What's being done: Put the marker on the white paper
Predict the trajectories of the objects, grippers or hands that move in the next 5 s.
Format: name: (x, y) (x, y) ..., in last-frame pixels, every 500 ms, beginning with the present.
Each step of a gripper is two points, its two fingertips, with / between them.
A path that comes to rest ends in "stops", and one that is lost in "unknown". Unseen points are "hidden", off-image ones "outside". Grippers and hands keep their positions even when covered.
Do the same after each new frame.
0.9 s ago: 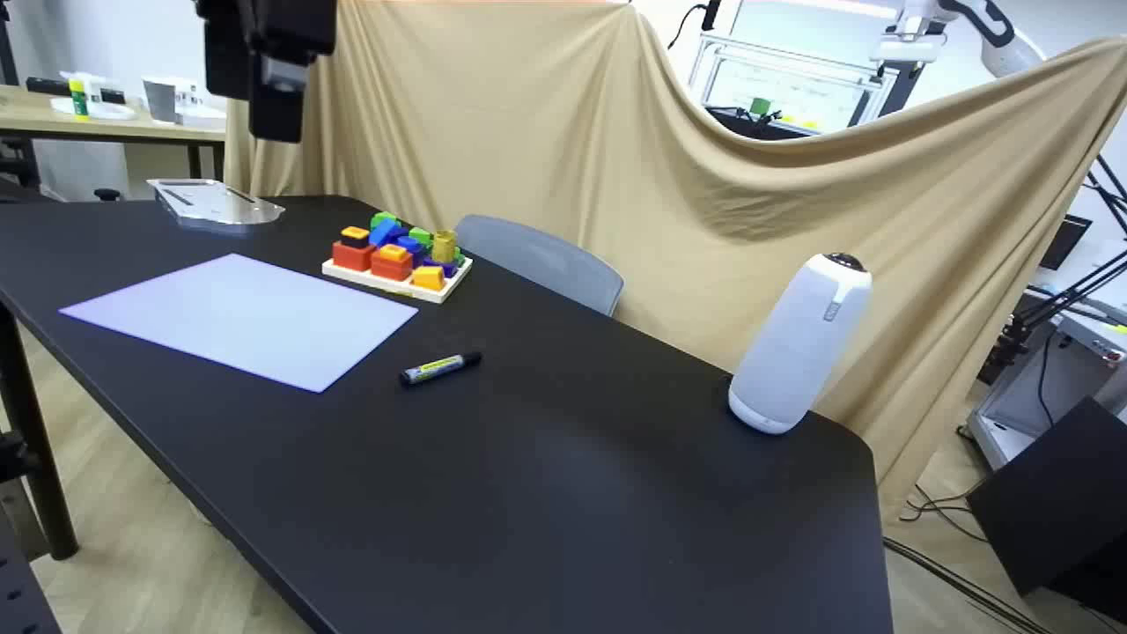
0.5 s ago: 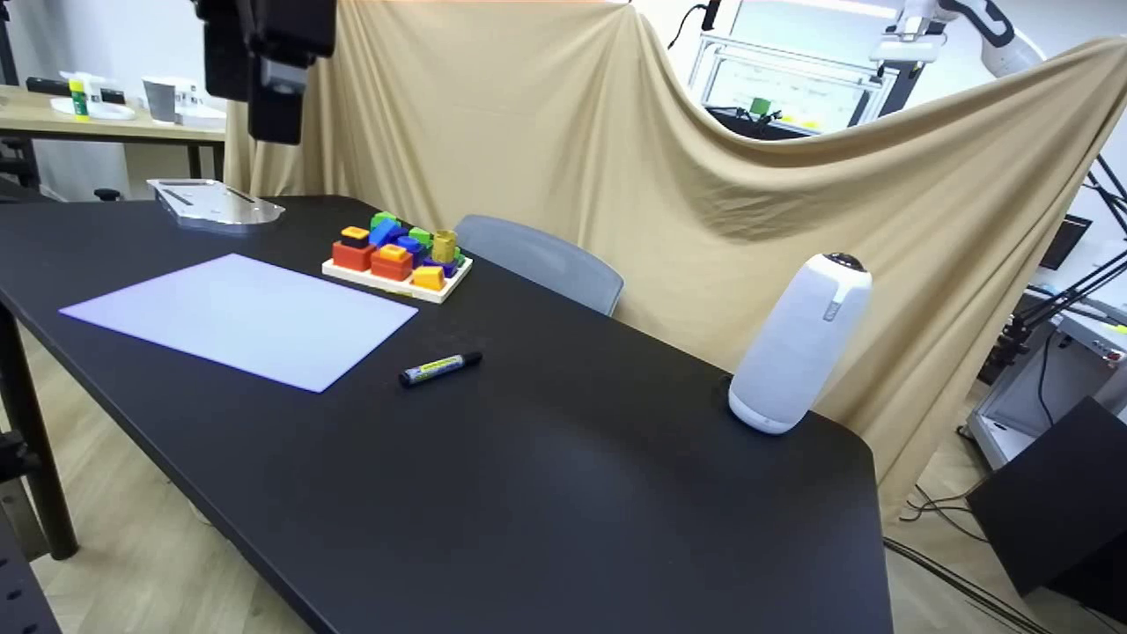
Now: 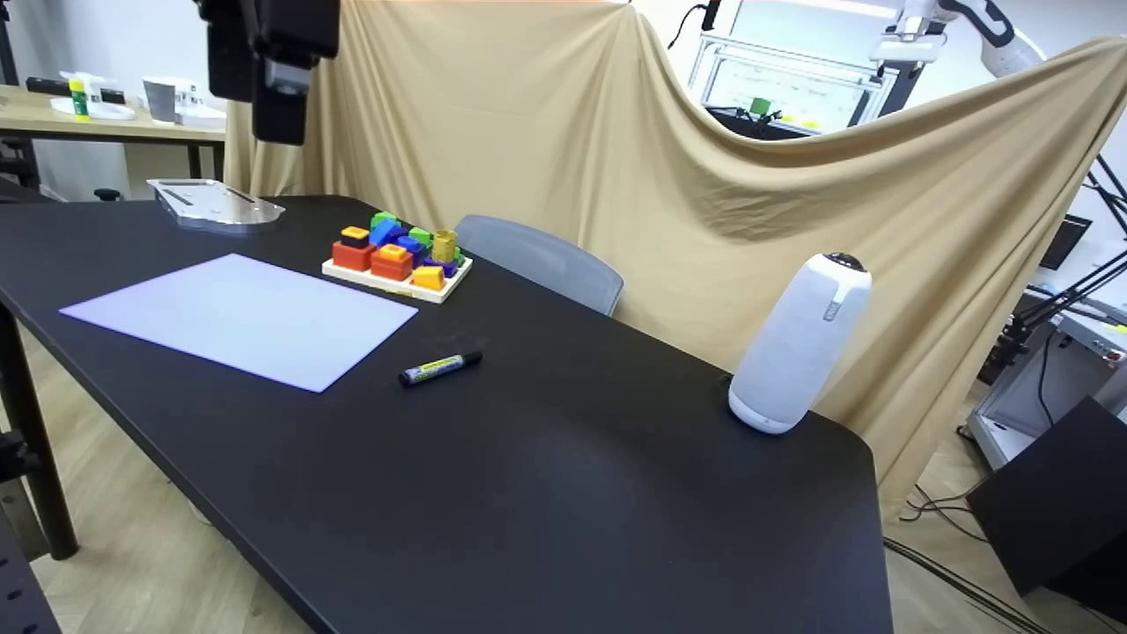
black marker with yellow label: (440, 368) (440, 368) (440, 368) (440, 368) (440, 368) (440, 368) (440, 368) (440, 368) (435, 362) (415, 338) (395, 315)
black two-finger gripper: (232, 99)/(278, 143) (342, 158)/(398, 198) (393, 206)/(449, 242) (411, 226)/(465, 261) (415, 255)/(469, 288) (418, 292)/(472, 323) (423, 316)/(471, 346) (432, 339)/(467, 361) (433, 350)/(458, 366) (414, 330)/(433, 343) (395, 309)/(408, 320)

